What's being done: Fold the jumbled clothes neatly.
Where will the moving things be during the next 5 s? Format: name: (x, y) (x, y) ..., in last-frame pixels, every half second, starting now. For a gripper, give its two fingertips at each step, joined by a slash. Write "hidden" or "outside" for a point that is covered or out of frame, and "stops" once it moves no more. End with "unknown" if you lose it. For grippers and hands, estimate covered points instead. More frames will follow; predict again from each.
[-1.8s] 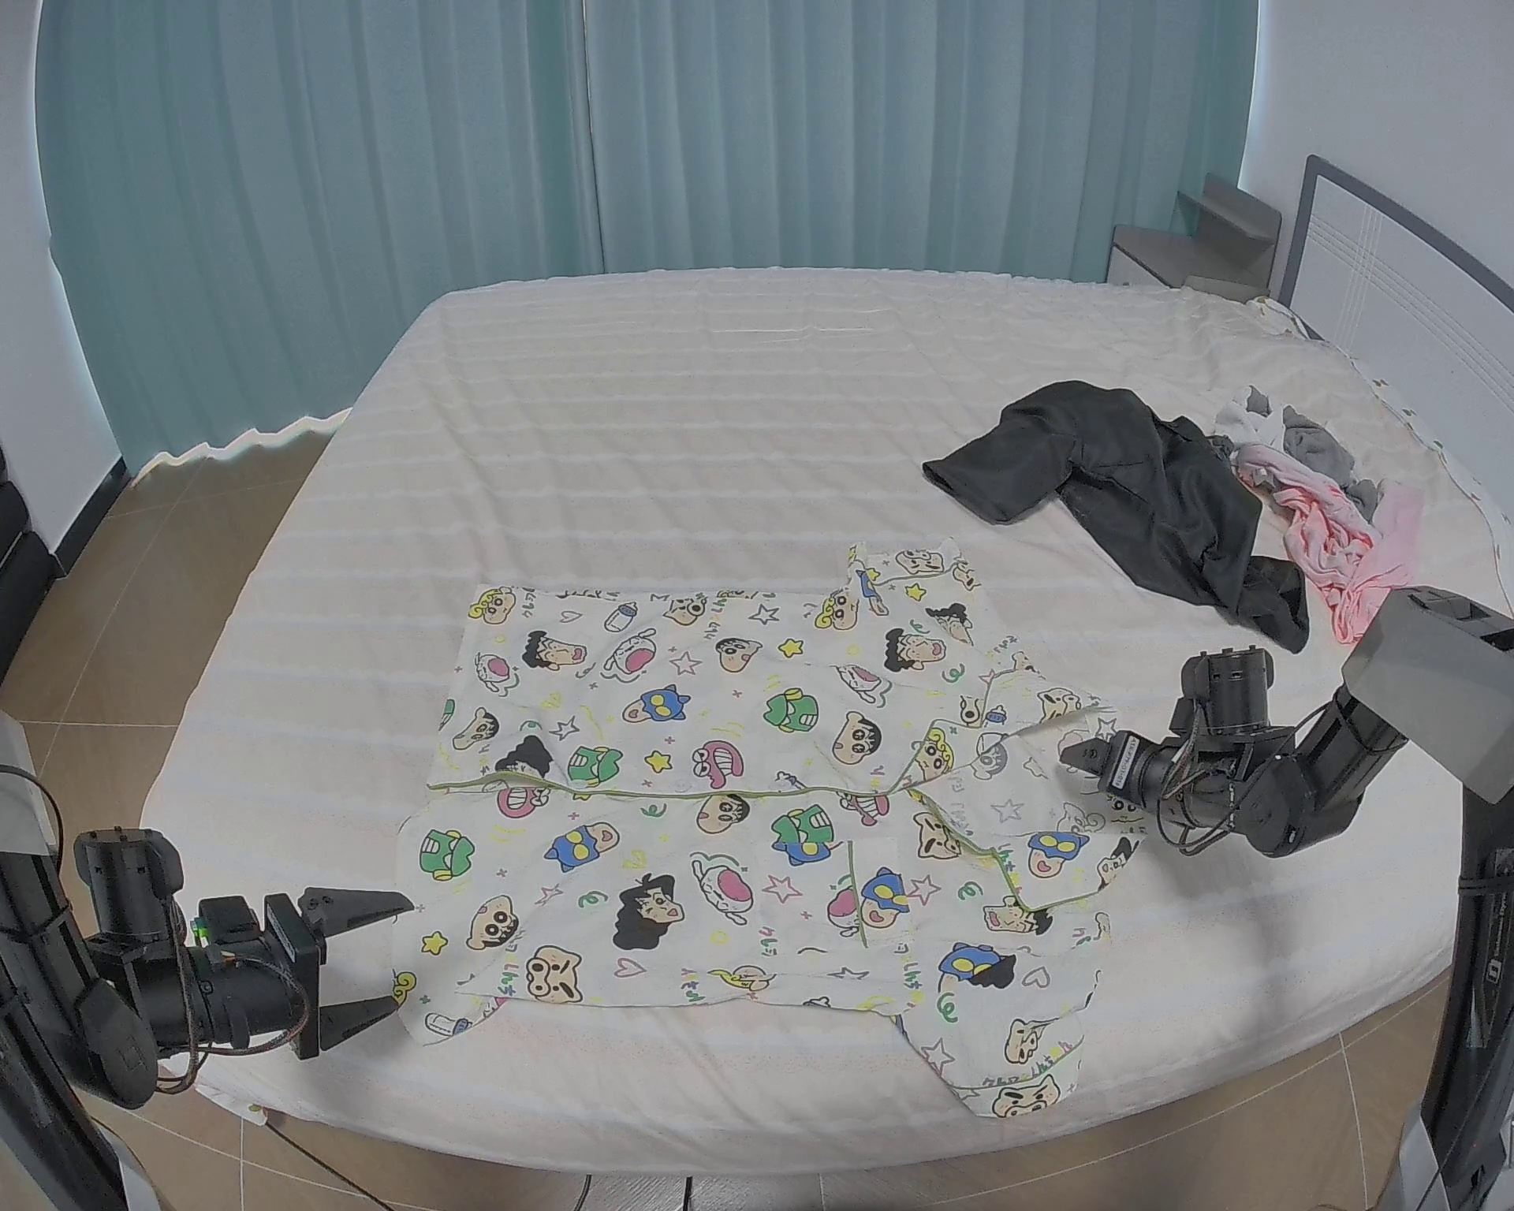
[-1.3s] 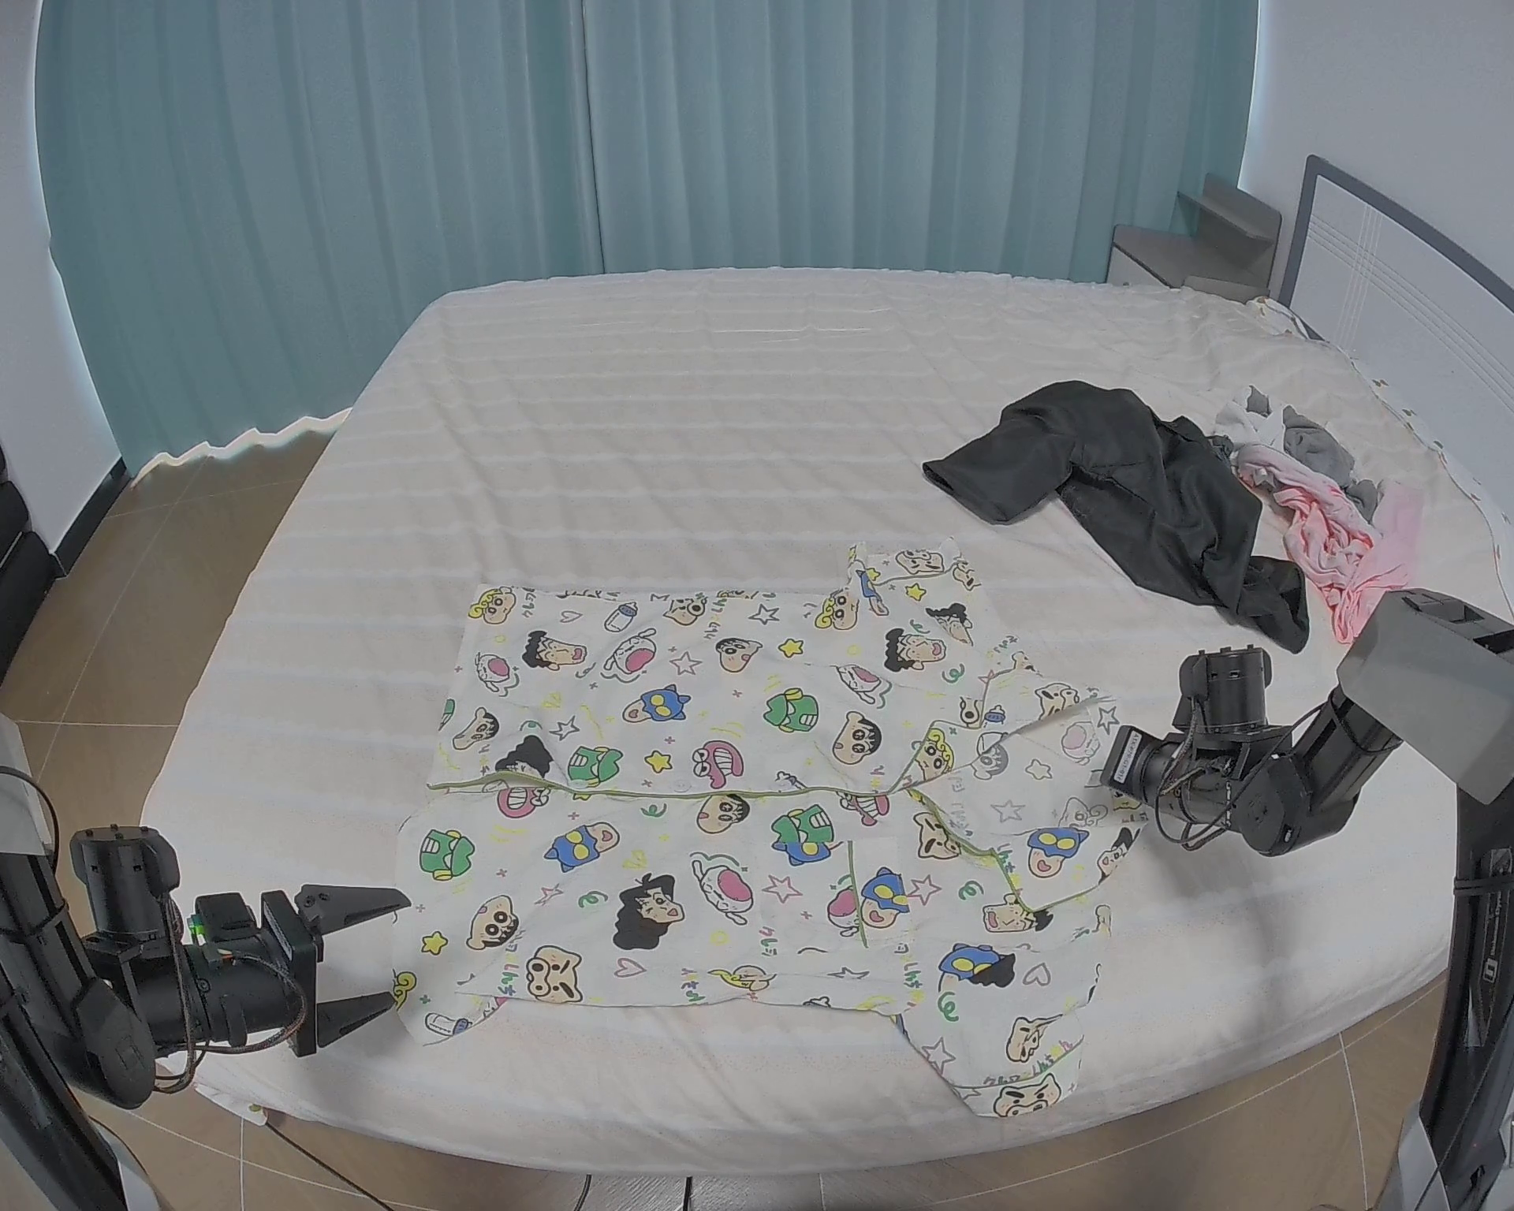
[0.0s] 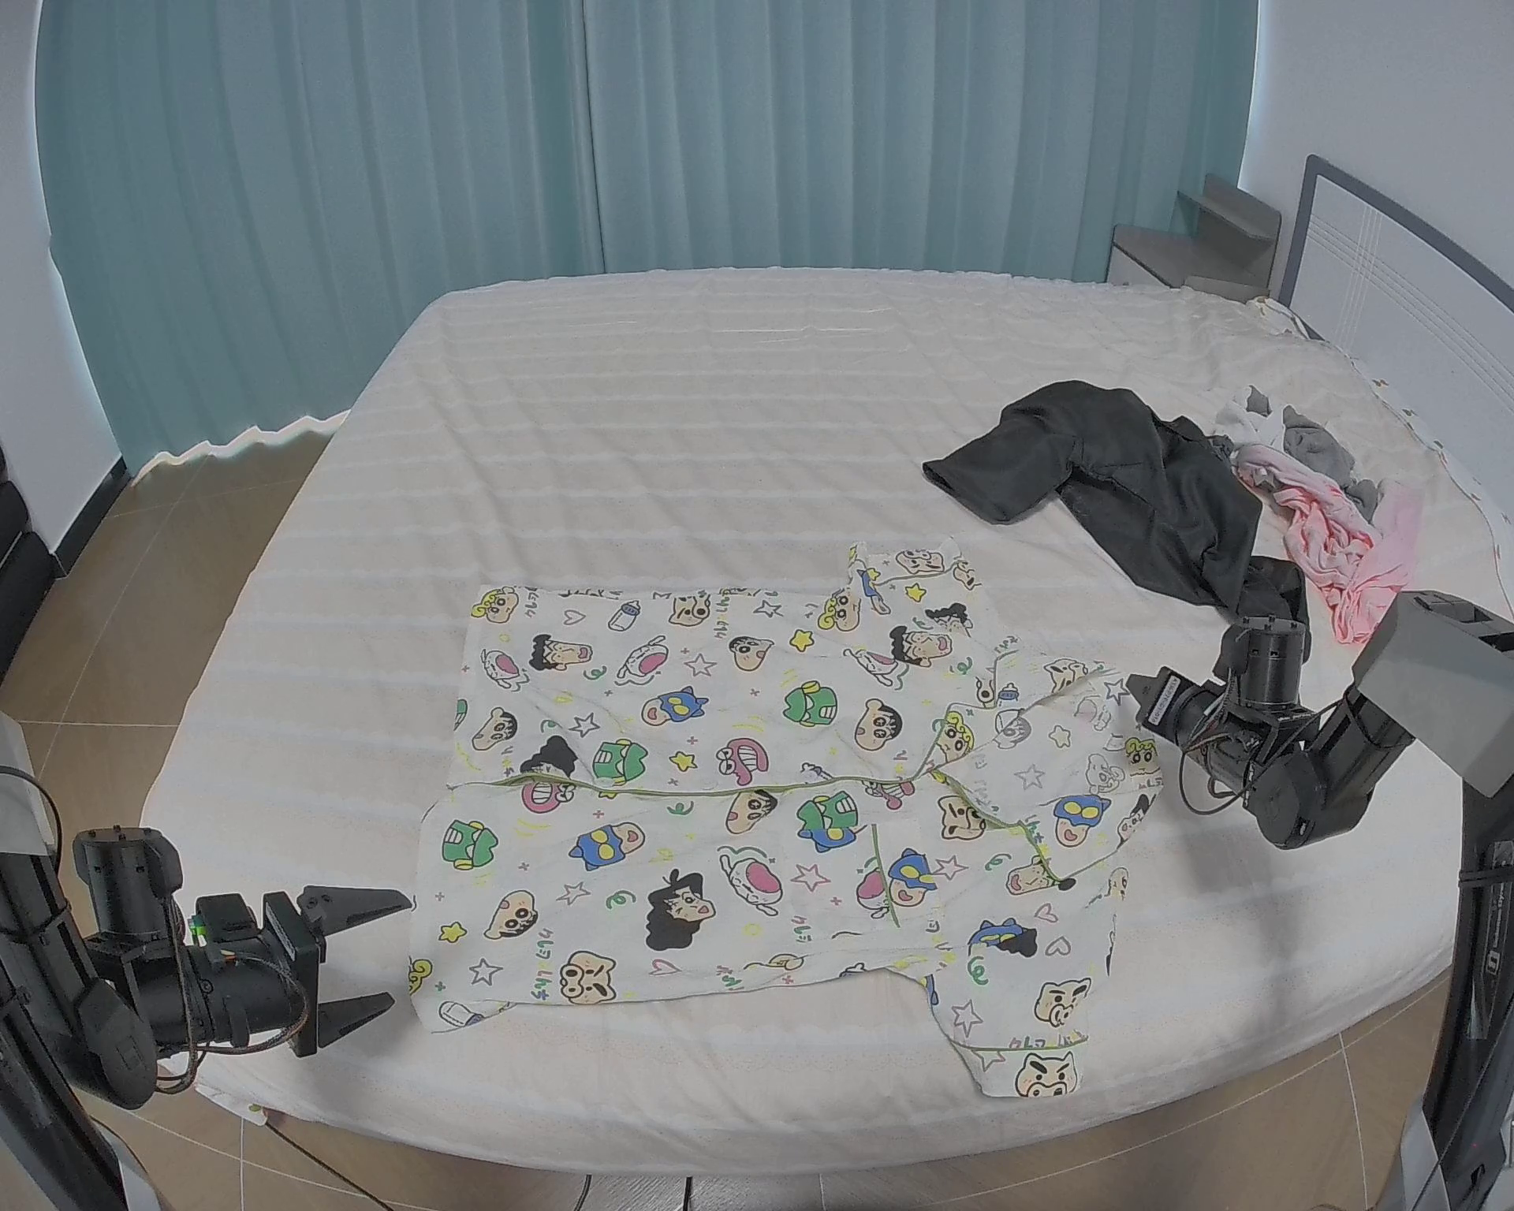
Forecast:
white cartoon-print shirt: (788, 797) (788, 797) (788, 797) (788, 787) (786, 742) (785, 726) stops
robot's right gripper: (1132, 670)/(1178, 697) (1111, 697)/(1186, 739) (1030, 866)/(1114, 910) (992, 990)/(1083, 1020) (943, 1014)/(1034, 1049) (922, 966)/(1018, 997) (933, 847)/(1020, 896) (964, 792)/(1052, 838) (950, 851)/(1042, 883) (981, 825)/(1071, 861) (965, 964)/(1064, 977)

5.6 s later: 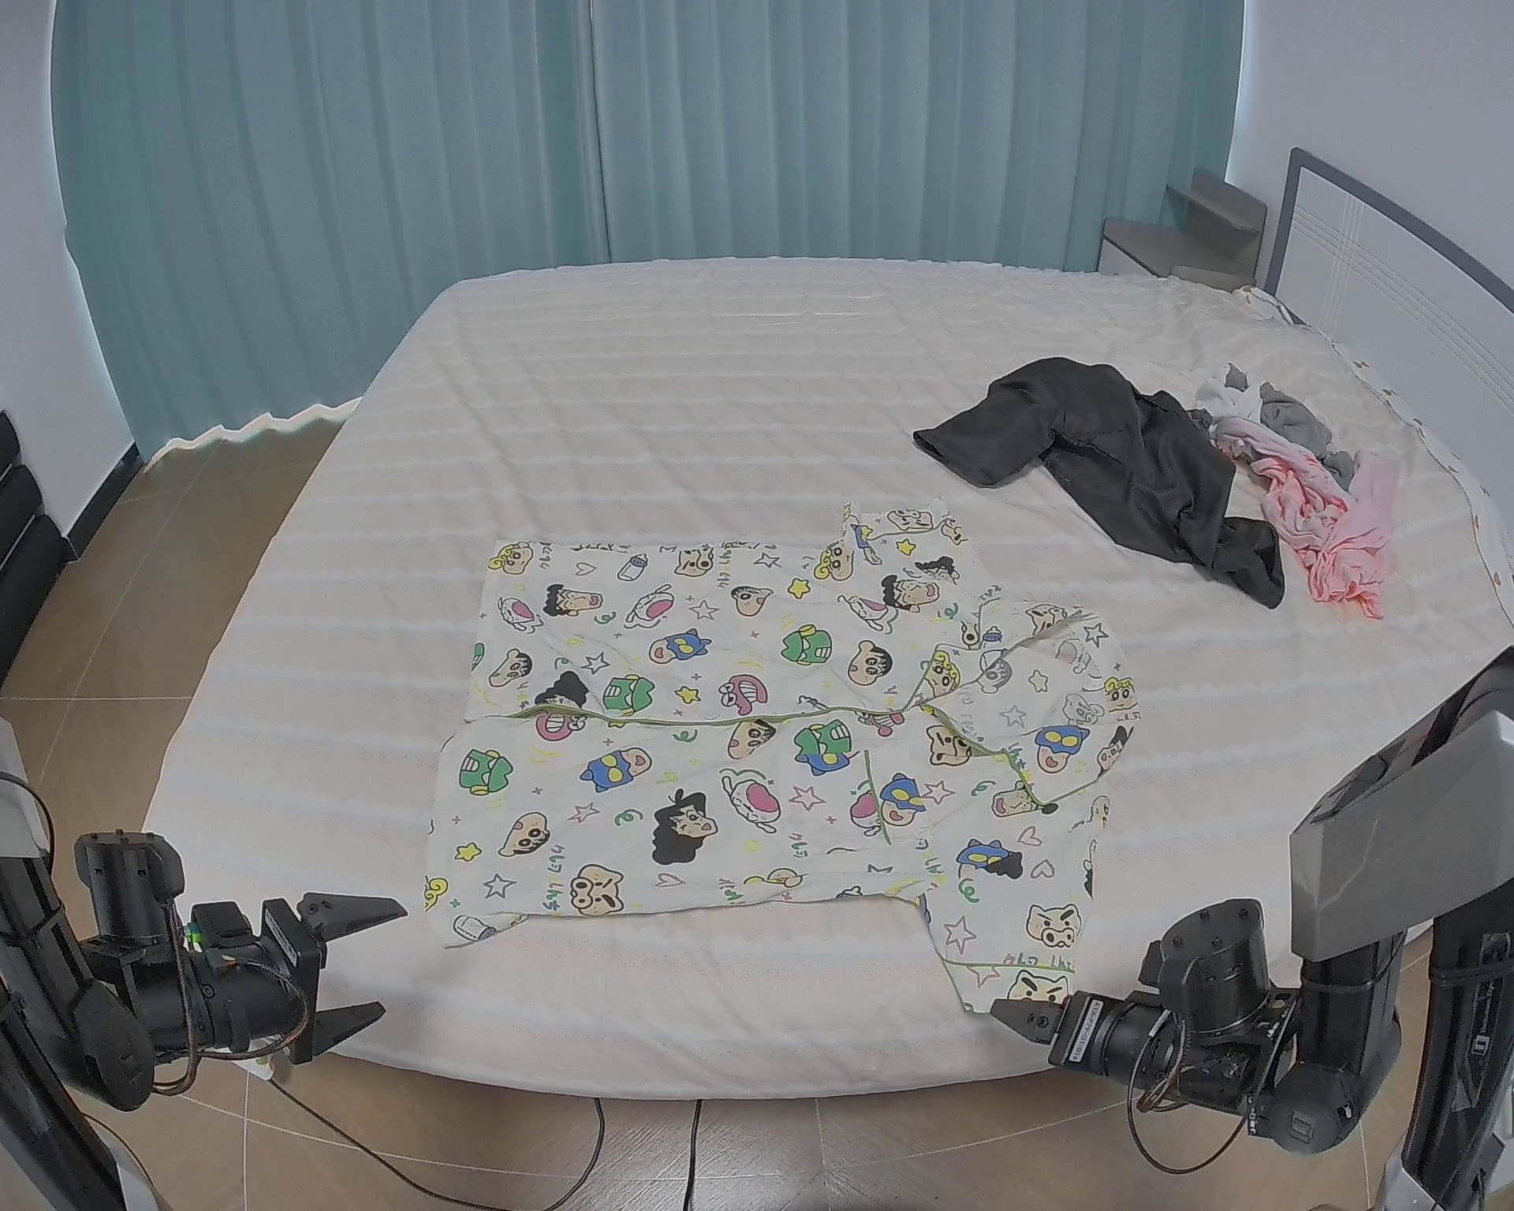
white cartoon-print shirt: (785, 729) (785, 729) (785, 729) (785, 728) (785, 726) (785, 726) (785, 727) (783, 734) (776, 746) (774, 762) (774, 770)
robot's left gripper: (377, 1003)/(393, 908) (377, 1002)/(393, 908) (377, 1003)/(396, 910) (405, 1007)/(448, 927) (444, 970)/(502, 888) (474, 947)/(537, 867) (476, 903)/(506, 861) (469, 878)/(471, 875) (447, 904)/(451, 901) (442, 910)/(446, 907) (437, 899)/(441, 895)
robot's right gripper: (998, 994)/(1086, 1015) (969, 963)/(1061, 975) (993, 950)/(1008, 951) (1011, 933)/(1016, 934) (1004, 924)/(1009, 924) (1007, 929)/(1012, 929) (1014, 930)/(1019, 930) (1022, 957)/(1027, 957) (1032, 988)/(1037, 988) (1038, 988)/(1043, 988) (1046, 963)/(1052, 963)

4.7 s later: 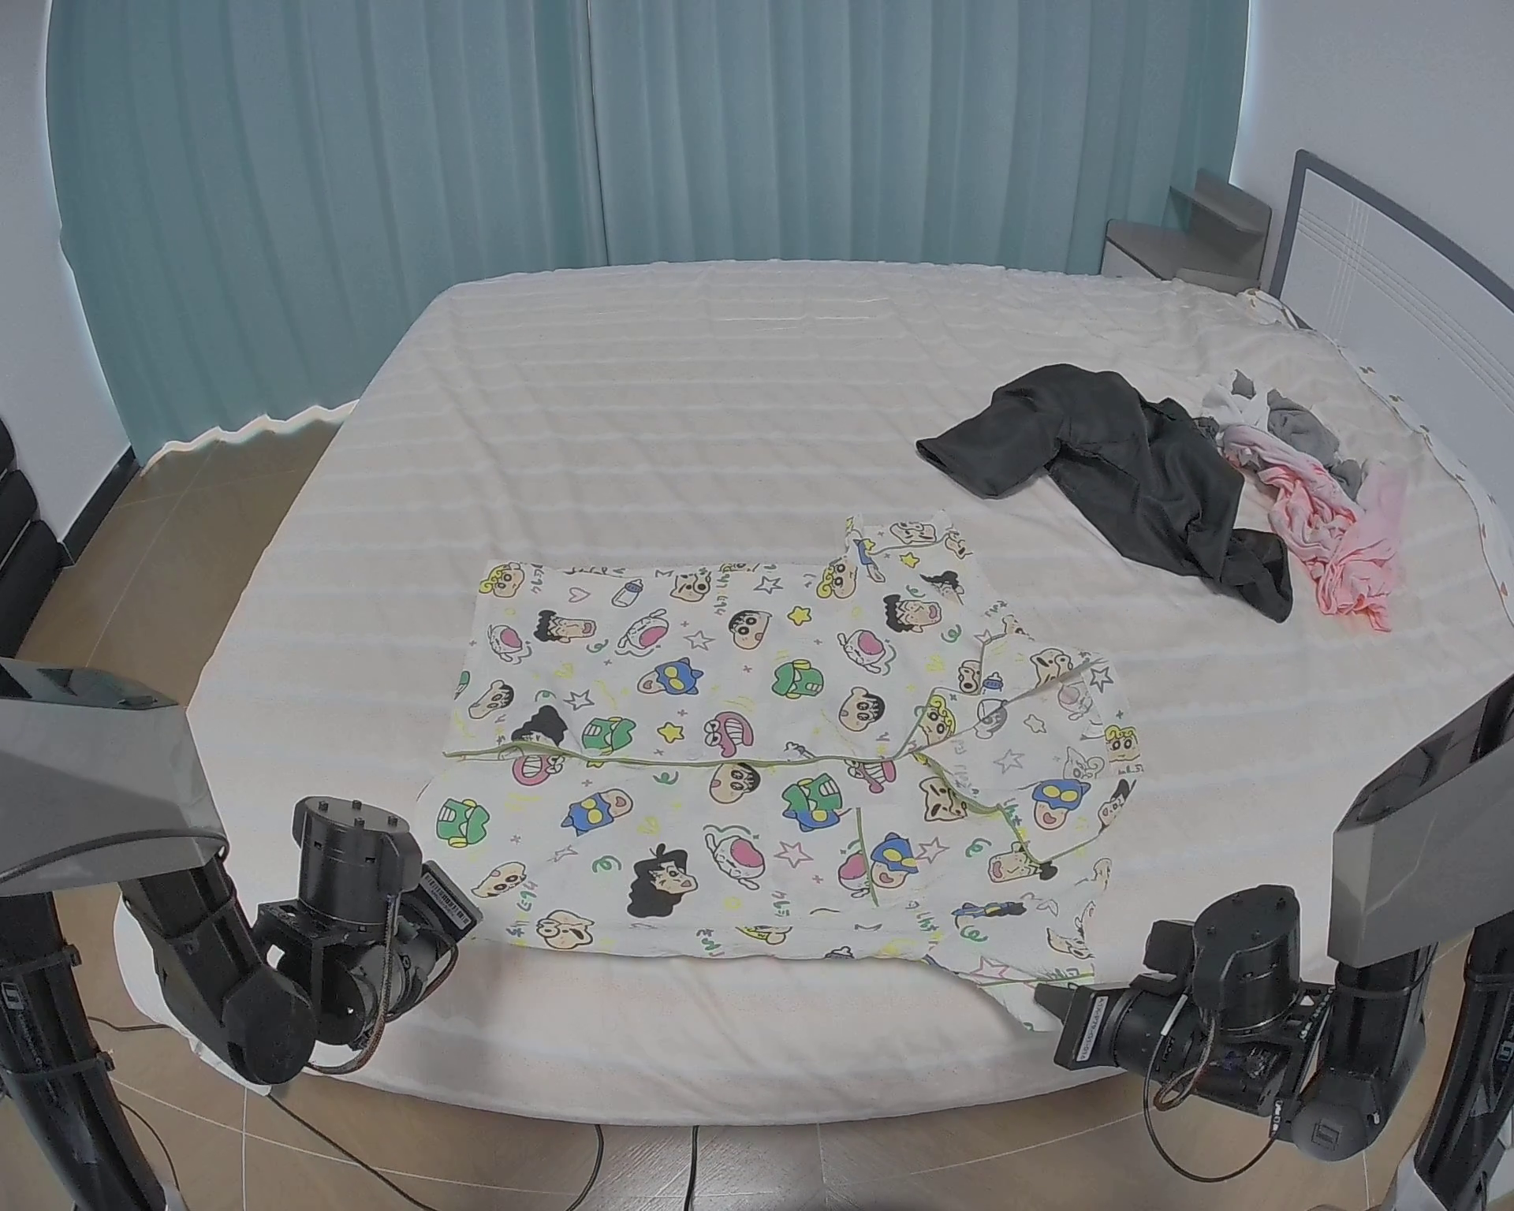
white cartoon-print shirt: (774, 769) (774, 774) (774, 788) (774, 803) (776, 820) stops
robot's left gripper: (440, 906)/(444, 903) (436, 891)/(440, 888) (426, 869)/(429, 865) (425, 869)/(428, 866) (422, 867)/(425, 863) (438, 841)/(442, 837) (450, 818)/(453, 814) (442, 836)/(500, 771) (377, 809)/(439, 720) (399, 966)/(431, 853) (378, 1018)/(381, 907)
robot's right gripper: (1041, 979)/(1046, 979) (1052, 945)/(1058, 945) (1072, 926)/(1077, 926) (1076, 919)/(1081, 920) (1076, 918)/(1081, 918) (1096, 887)/(1100, 887) (1060, 851)/(1065, 851) (1016, 812)/(1092, 826) (1042, 756)/(1127, 788) (977, 803)/(1053, 855) (941, 831)/(1015, 887)

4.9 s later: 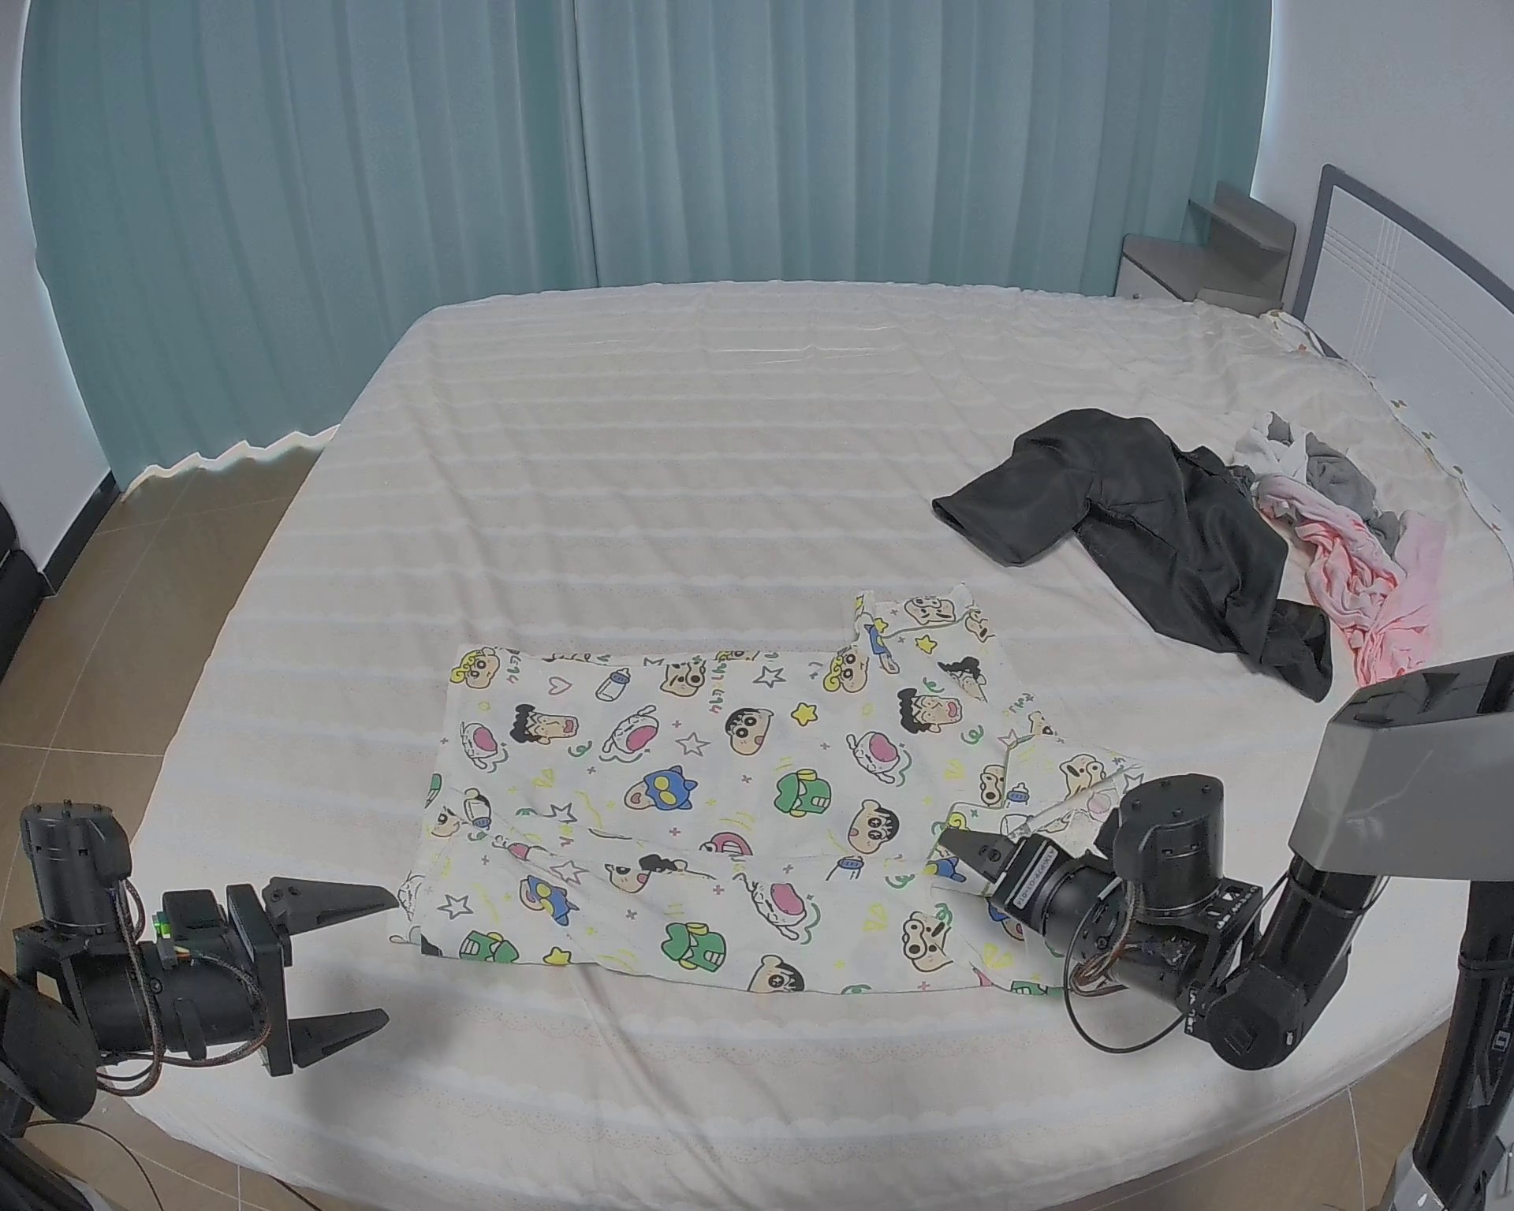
robot's left gripper: (379, 1011)/(383, 899) (379, 1028)/(384, 918) (381, 1034)/(387, 925) (382, 1036)/(388, 926) (382, 1036)/(388, 926) (382, 1036)/(388, 926) (382, 1036)/(388, 926) (382, 1036)/(388, 927) (382, 1041)/(390, 934) stops
robot's right gripper: (948, 824)/(1021, 880) (933, 835)/(1009, 891) (953, 826)/(1028, 884) (994, 813)/(1065, 875) (983, 795)/(1038, 845) (1013, 823)/(1016, 826) (1017, 787)/(1020, 790) (1021, 749)/(1025, 752) (1017, 735)/(1022, 738) (1022, 845)/(1027, 848) (995, 927)/(1000, 929)

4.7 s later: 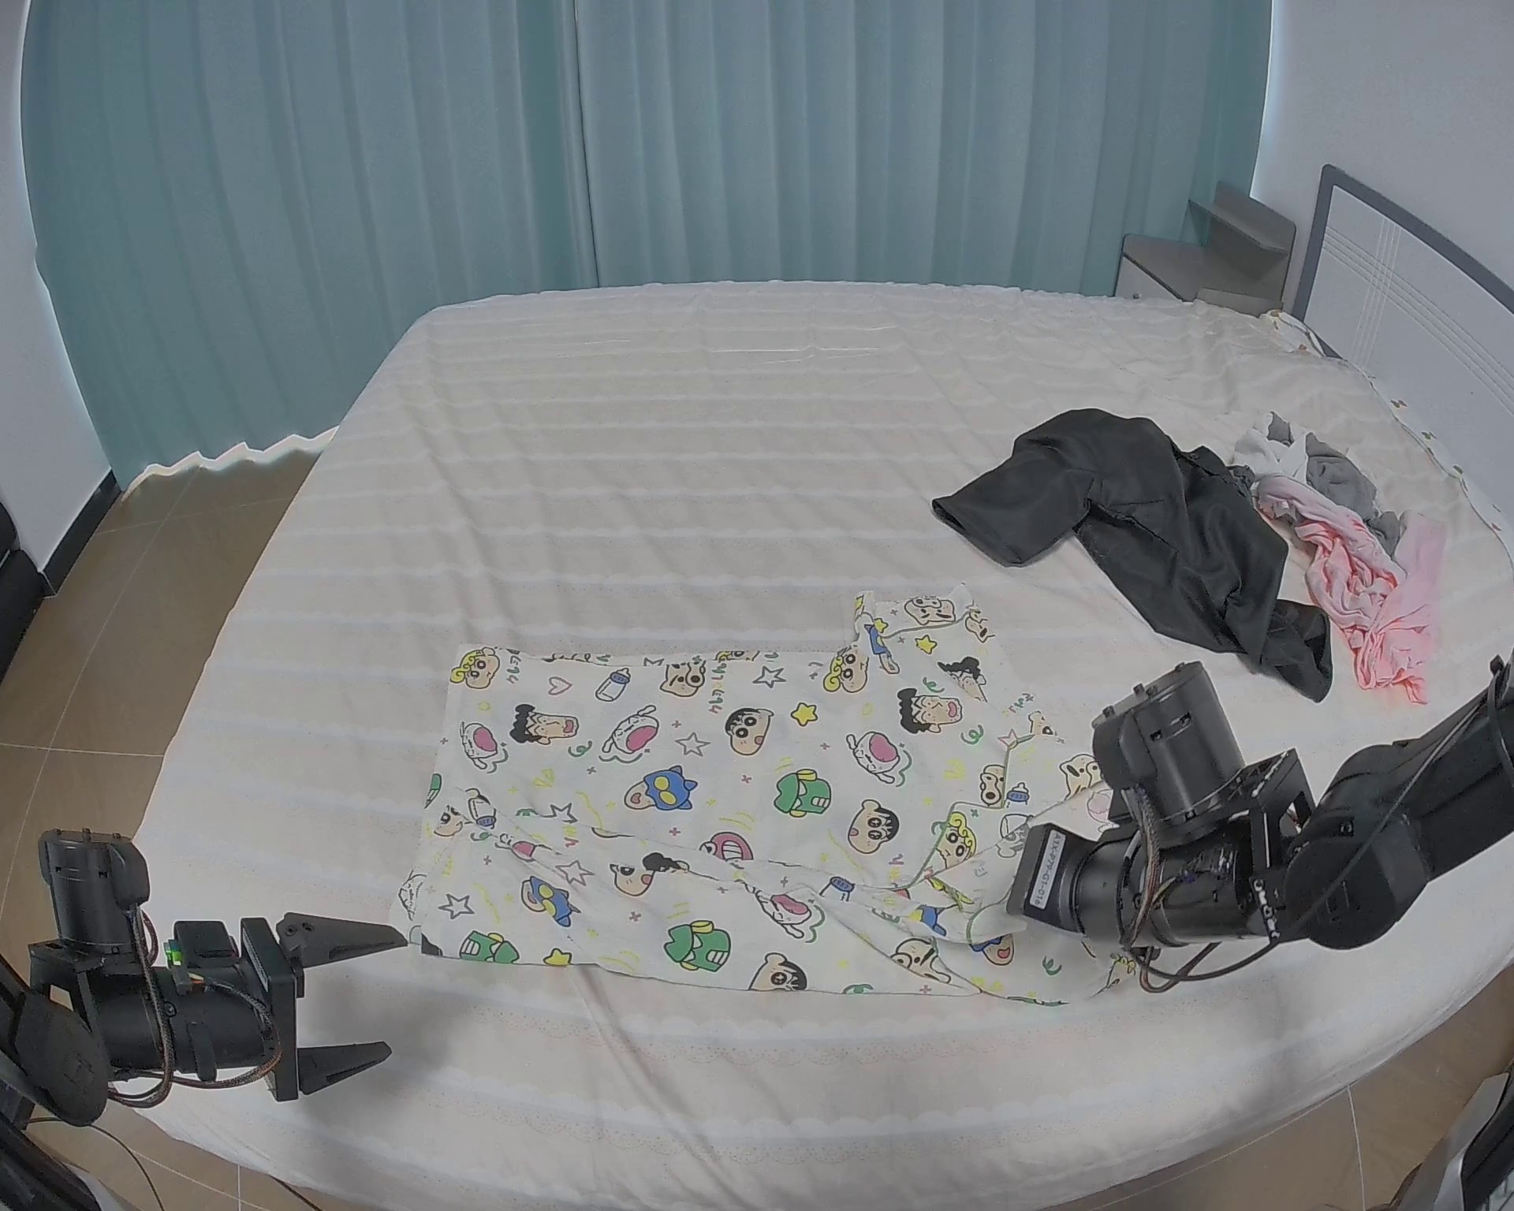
robot's right gripper: (1009, 889)/(1015, 891) (971, 948)/(996, 959) (944, 935)/(1054, 982) (1050, 864)/(1135, 899) (1044, 838)/(1108, 881) (1041, 859)/(1090, 895) (1077, 880)/(1080, 882) (1098, 939)/(1102, 941) (1063, 932)/(1105, 955) (1068, 922)/(1136, 958) (935, 887)/(1023, 918)

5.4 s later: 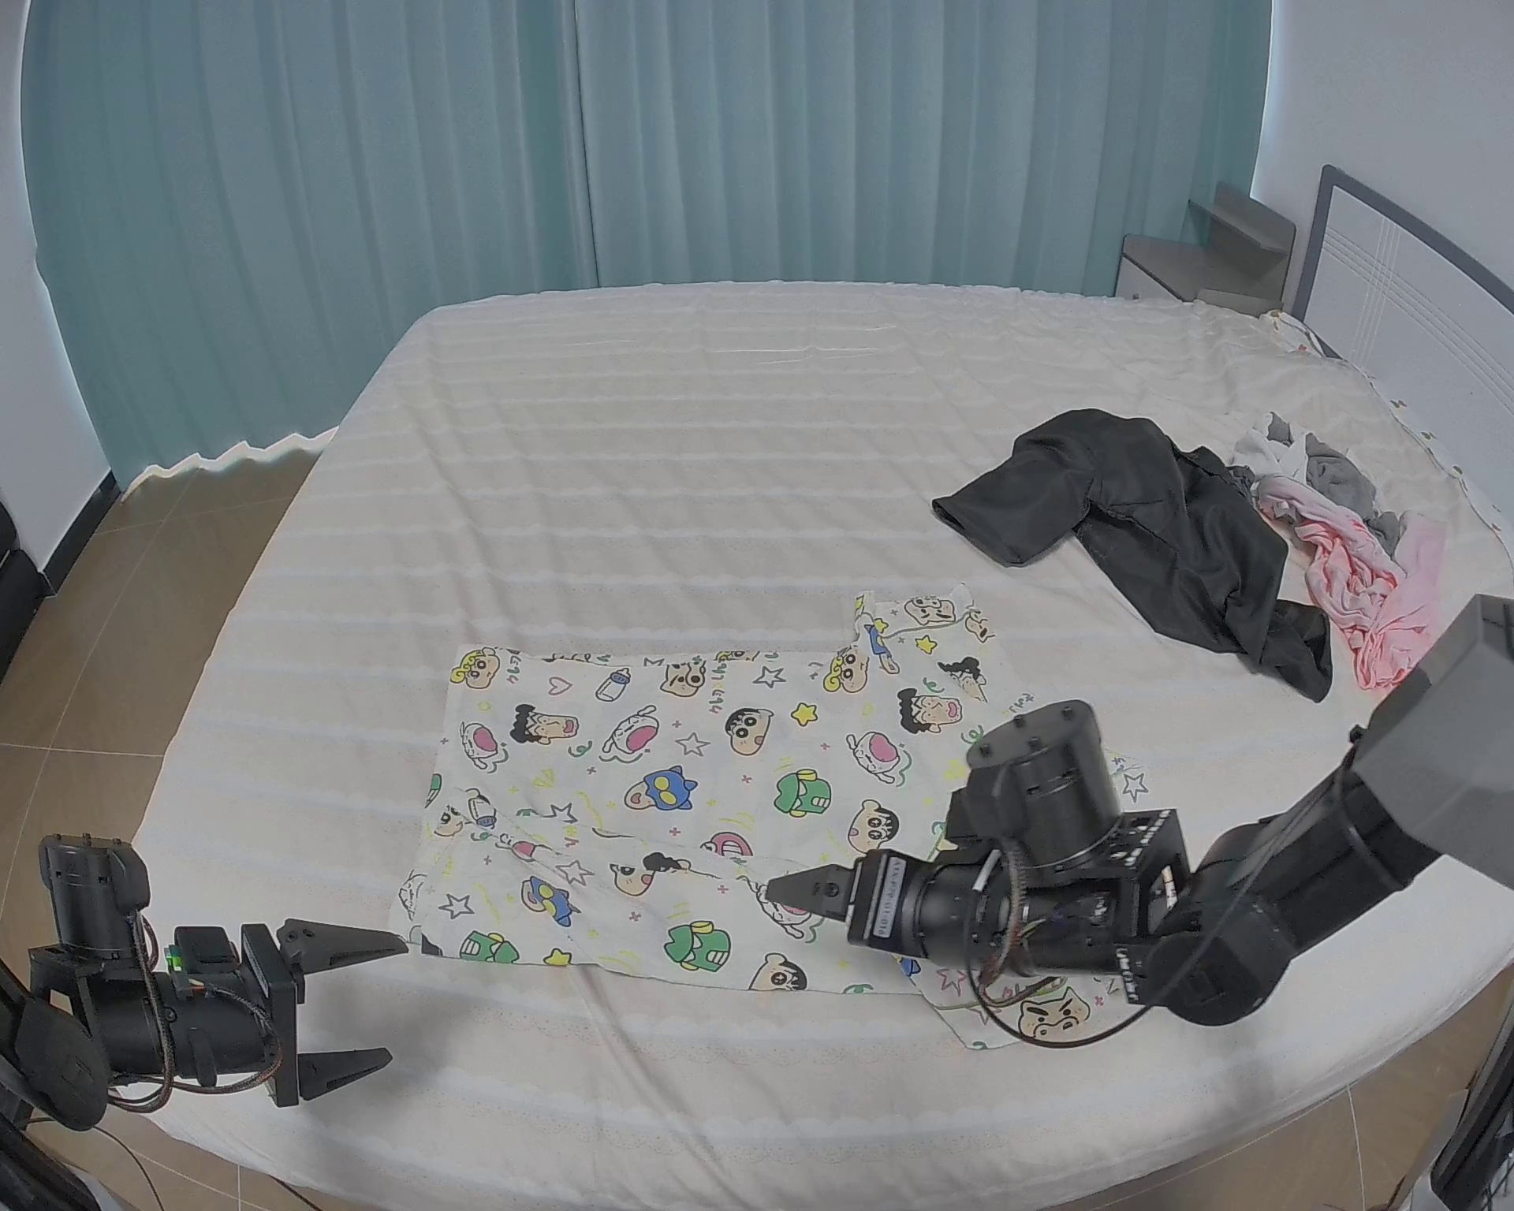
robot's right gripper: (768, 877)/(880, 911) (731, 911)/(847, 937) (745, 860)/(859, 890) (766, 813)/(877, 845) (787, 796)/(899, 841) (881, 879)/(987, 925) (936, 897)/(1031, 948) (959, 882)/(1048, 932) (976, 831)/(1062, 887) (1010, 781)/(1092, 845) (1019, 775)/(1100, 834)

